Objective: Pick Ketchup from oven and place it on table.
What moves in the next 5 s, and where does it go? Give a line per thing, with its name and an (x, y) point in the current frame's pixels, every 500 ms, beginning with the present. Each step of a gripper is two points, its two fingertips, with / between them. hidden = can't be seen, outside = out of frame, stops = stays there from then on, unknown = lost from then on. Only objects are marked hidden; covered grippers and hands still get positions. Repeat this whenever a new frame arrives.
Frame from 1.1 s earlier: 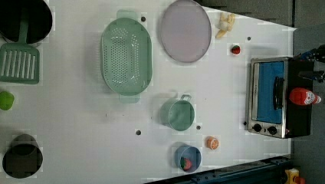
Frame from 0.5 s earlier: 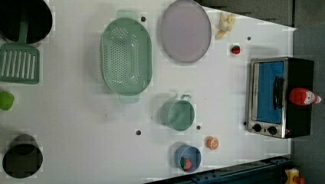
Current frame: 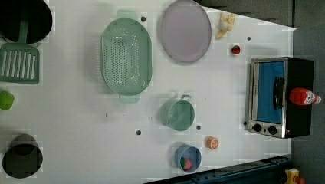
red ketchup bottle: (304, 97) (304, 97) (303, 99) (306, 101) (302, 81) (291, 51) (231, 73) (219, 84) (222, 90) stops
robot gripper: outside outside (306, 89)/(306, 111) (304, 91)/(307, 111) (295, 75)/(302, 91) (277, 50)/(289, 64) (218, 76)/(232, 85) (210, 85)/(223, 96) (217, 85)/(228, 102) (248, 68)/(257, 89) (310, 44)/(314, 73)

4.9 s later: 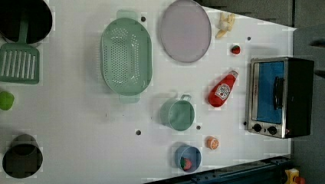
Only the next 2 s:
robot gripper: (309, 44)/(314, 73) (308, 52)/(312, 80) (293, 75)/(306, 98) stops

